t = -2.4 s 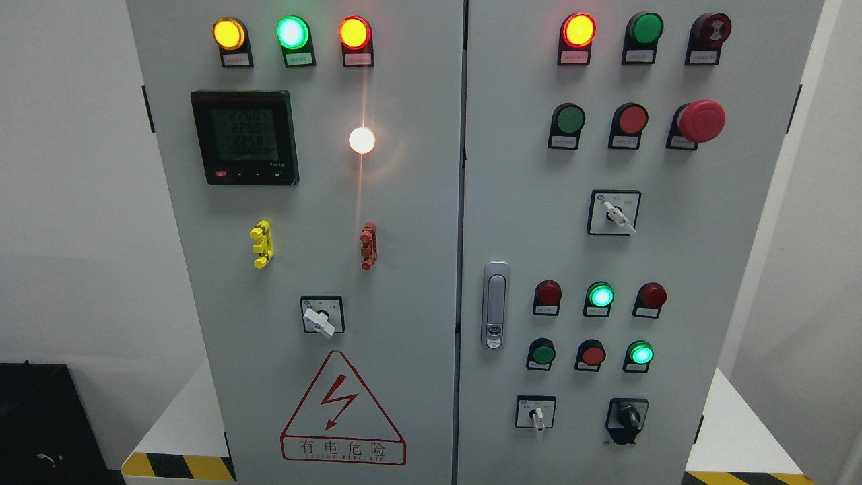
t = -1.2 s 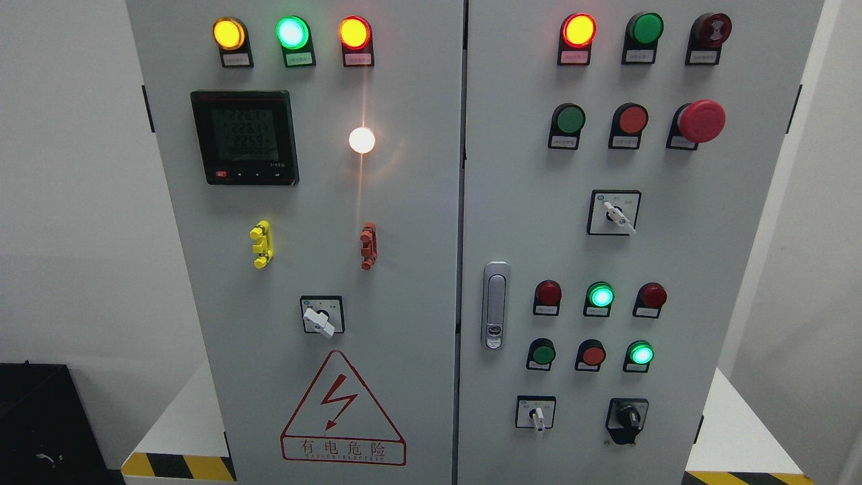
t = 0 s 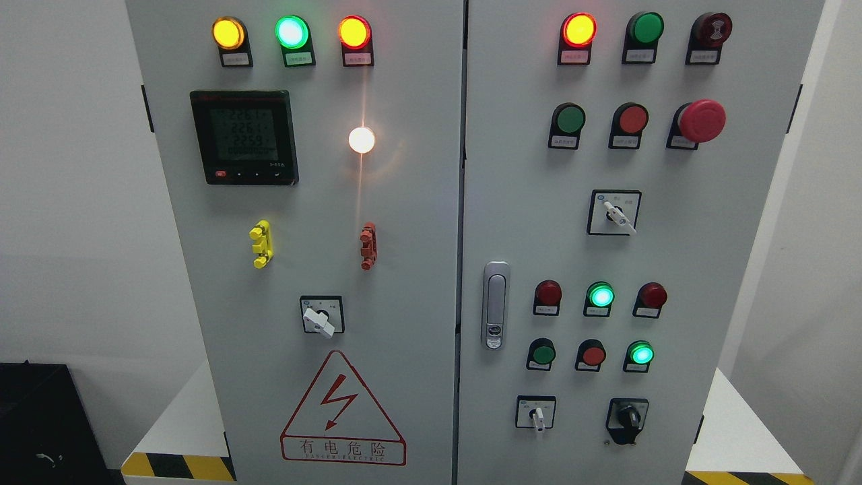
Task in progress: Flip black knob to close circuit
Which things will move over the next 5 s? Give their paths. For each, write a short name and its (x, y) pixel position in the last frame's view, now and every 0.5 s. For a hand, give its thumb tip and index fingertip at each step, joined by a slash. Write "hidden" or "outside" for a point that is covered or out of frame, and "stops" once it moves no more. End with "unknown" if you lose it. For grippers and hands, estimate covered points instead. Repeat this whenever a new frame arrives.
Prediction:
grey robot hand: outside outside outside outside (609, 482)/(660, 481) (607, 470)/(658, 470) (606, 451)/(656, 454) (608, 440)/(659, 445) (611, 437)/(662, 442) stops

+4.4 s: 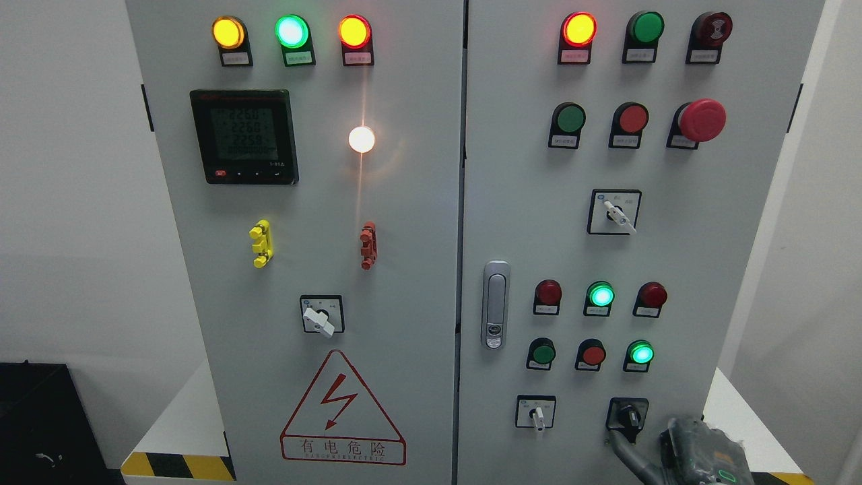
grey robot hand: (614, 434)/(665, 439) (615, 434)/(668, 439) (618, 434)/(672, 439) (622, 434)/(675, 439) (625, 434)/(678, 437) (628, 434)/(680, 436) (628, 433)/(680, 434) (623, 432)/(677, 435) (620, 432)/(673, 436) (608, 430)/(660, 437) (595, 432)/(645, 447)

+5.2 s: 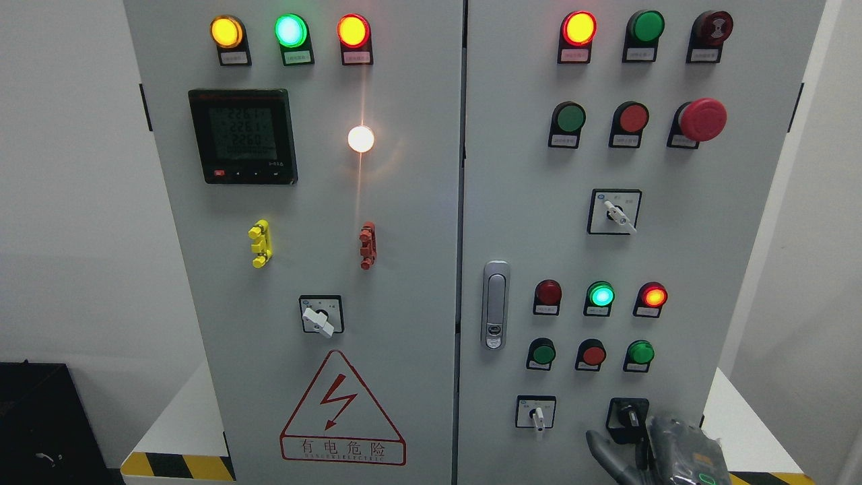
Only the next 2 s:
grey robot hand: (591, 435)/(641, 454) (592, 444)/(636, 462) (595, 455)/(629, 466) (612, 483)/(631, 469) (628, 484)/(645, 470)

